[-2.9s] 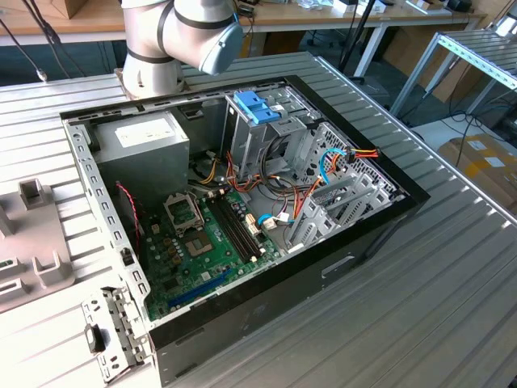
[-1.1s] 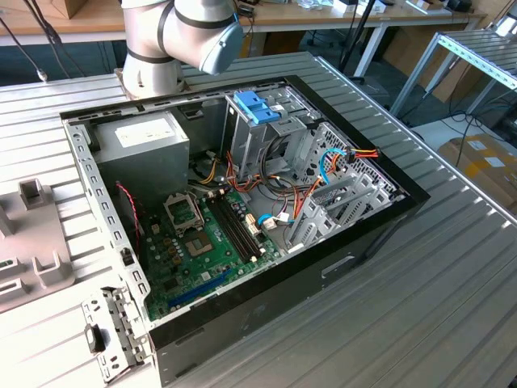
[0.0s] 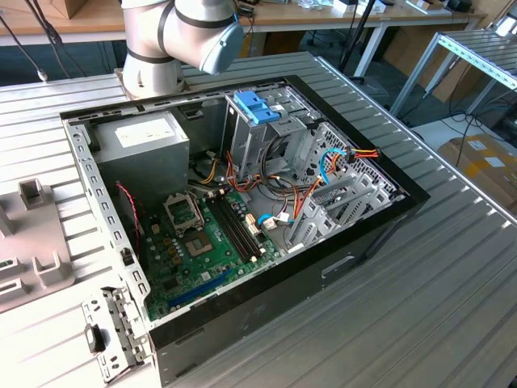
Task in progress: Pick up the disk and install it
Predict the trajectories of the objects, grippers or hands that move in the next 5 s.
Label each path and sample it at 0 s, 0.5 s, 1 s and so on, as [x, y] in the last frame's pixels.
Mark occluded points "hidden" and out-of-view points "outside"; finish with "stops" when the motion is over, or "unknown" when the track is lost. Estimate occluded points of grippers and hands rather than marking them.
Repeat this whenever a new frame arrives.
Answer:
hard disk in blue caddy: hidden hidden hidden hidden [1, 167] [2, 165] [3, 162] [3, 160] [4, 157] [5, 155] [6, 153]

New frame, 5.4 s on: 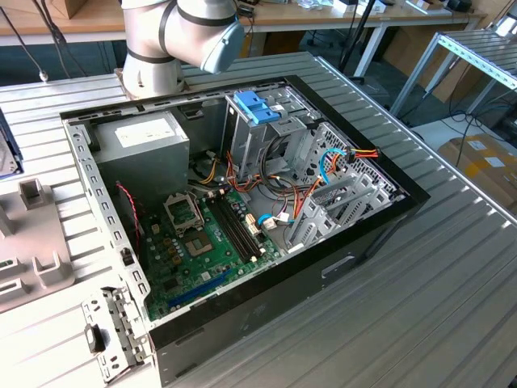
hard disk in blue caddy: [7, 151] [8, 149] [9, 146] [9, 143] [10, 140] [11, 137] [13, 134] [13, 131] [15, 127] [17, 122] [19, 120]

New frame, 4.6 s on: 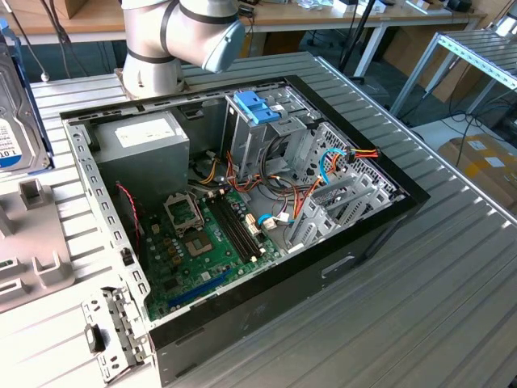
hard disk in blue caddy: [18, 121] [19, 119] [20, 118] [22, 116] [23, 115] [24, 114] [26, 113] [27, 112] [28, 111] stops

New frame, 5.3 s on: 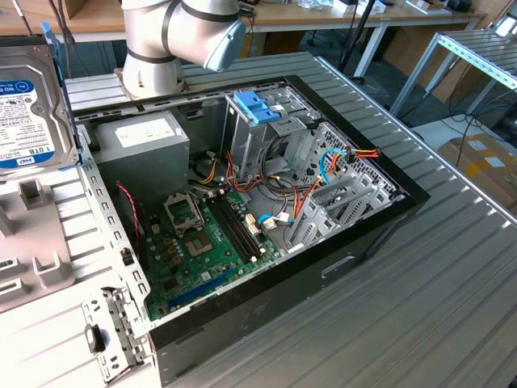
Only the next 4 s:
hard disk in blue caddy: [31, 110] [33, 110] [35, 109] [36, 109] [38, 109] [40, 109] [42, 108] stops

